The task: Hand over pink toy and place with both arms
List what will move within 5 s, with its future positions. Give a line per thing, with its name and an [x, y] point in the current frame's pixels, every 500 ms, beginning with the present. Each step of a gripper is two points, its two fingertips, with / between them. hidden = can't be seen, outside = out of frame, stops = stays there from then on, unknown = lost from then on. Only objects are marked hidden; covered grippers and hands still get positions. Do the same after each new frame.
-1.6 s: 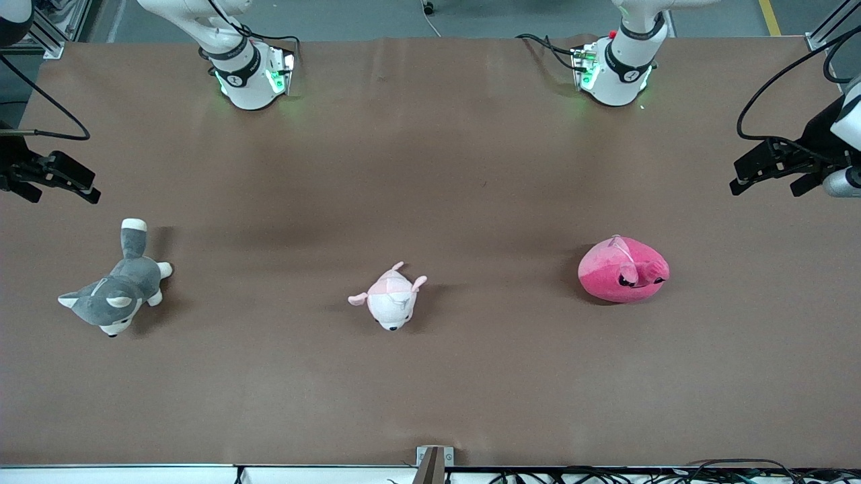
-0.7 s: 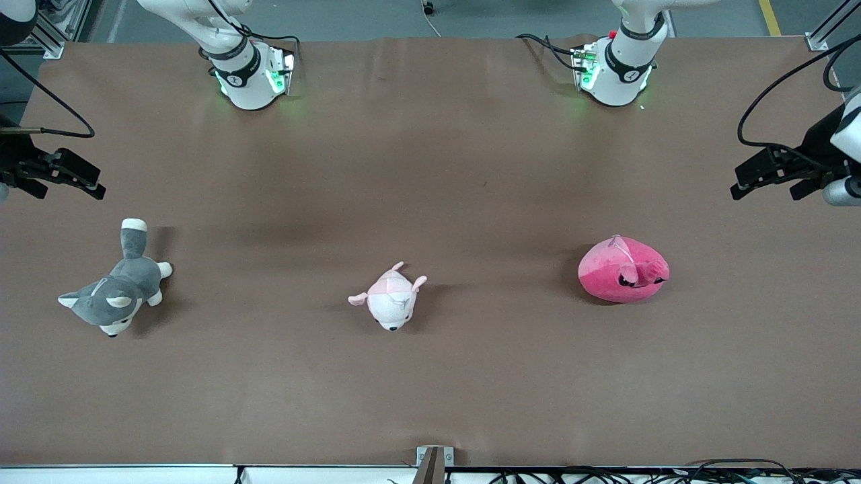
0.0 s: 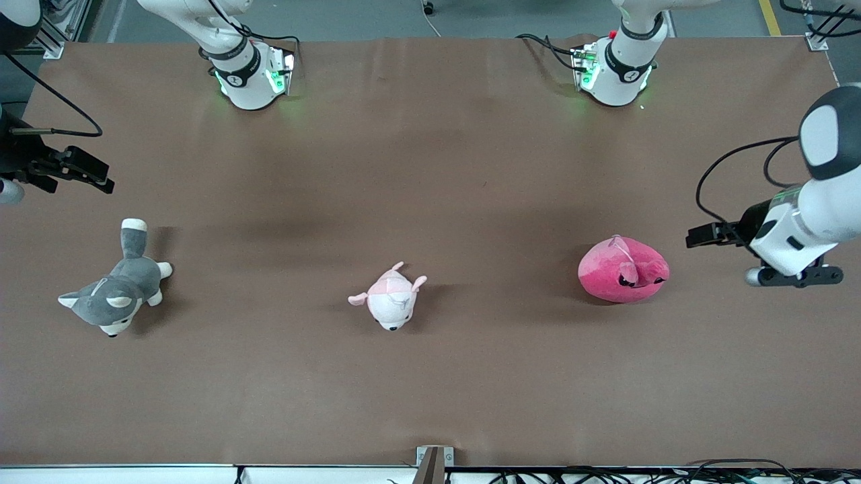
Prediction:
round bright pink plush toy: [623, 270] [623, 270] [622, 270] [620, 269] [613, 271] [588, 279] [498, 239] [428, 208] [384, 203] [377, 207] [377, 208]
robot's left gripper: [693, 239]/[739, 237] [668, 262]/[710, 259] [653, 272]/[690, 267] [650, 269]/[661, 267] [645, 271]/[650, 270] [613, 268]/[618, 266] [517, 226]/[523, 224] [441, 184]/[447, 183] [392, 183]/[397, 182] [384, 188]/[390, 188] [383, 189]/[388, 188]
robot's right gripper: [57, 188]/[109, 188] [56, 190]/[109, 190] [55, 190]/[108, 190] [55, 189]/[108, 190] [57, 189]/[110, 190] [68, 193]/[121, 193] [121, 217]/[168, 215] [172, 222]/[207, 219] [232, 219]/[264, 216] [269, 202]/[300, 199] [294, 190]/[326, 185]

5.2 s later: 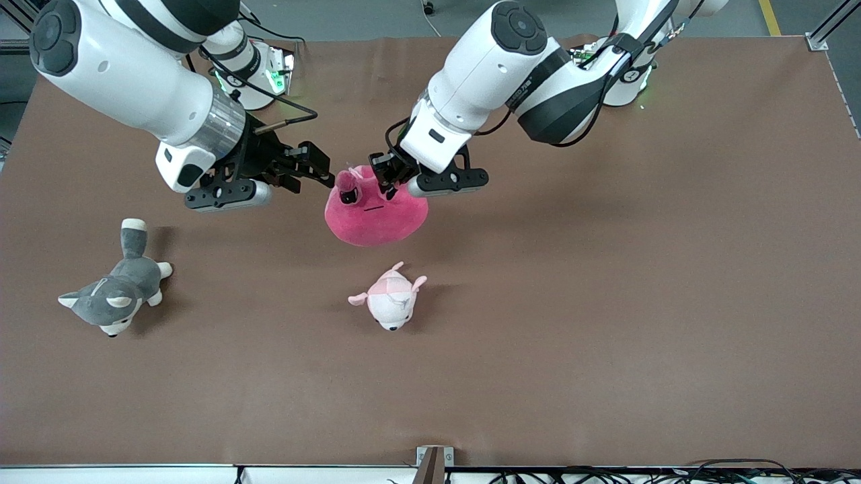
round bright pink plush toy: [377, 208] [377, 208] [377, 208] [377, 208] [382, 208] [387, 208] [360, 198] [297, 199] [258, 238] [243, 274] [237, 286]
robot's left gripper: [383, 189]/[388, 188] [383, 189]/[388, 188] [384, 190]/[389, 189] [384, 190]/[390, 190] [384, 190]/[390, 190] [384, 190]/[390, 190] [375, 191]/[399, 188] [418, 174]/[467, 170] [551, 169]/[604, 163] [683, 182]/[739, 182] [724, 178]/[783, 177]
robot's right gripper: [300, 188]/[332, 182] [309, 188]/[341, 182] [318, 189]/[350, 183] [327, 189]/[359, 183] [332, 193]/[358, 189] [344, 192]/[349, 191] [335, 180]/[338, 179] [281, 179]/[285, 179] [211, 220]/[215, 220] [208, 270]/[211, 270] [209, 273]/[212, 273]

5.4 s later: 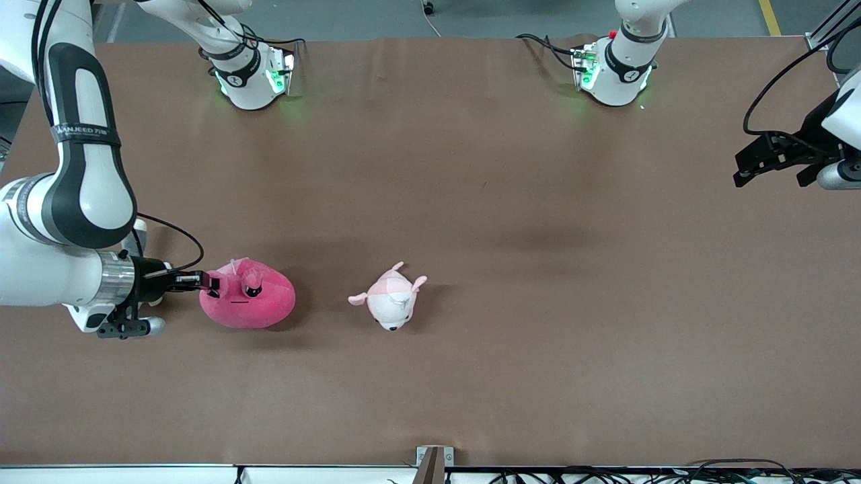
robot's left gripper: [740, 180]/[800, 179] [740, 181]/[799, 179] [747, 189]/[805, 188] [749, 192]/[806, 191] [758, 196]/[814, 193] [748, 196]/[805, 194] stops
robot's right gripper: [214, 284]/[217, 283] [211, 286]/[214, 285] [215, 286]/[218, 286] [220, 287]/[223, 286] [224, 286]/[229, 286] [186, 291]/[216, 287] [107, 281]/[152, 275] [19, 214]/[75, 212] [45, 194]/[99, 191] [46, 181]/[101, 179] [51, 181]/[105, 179]

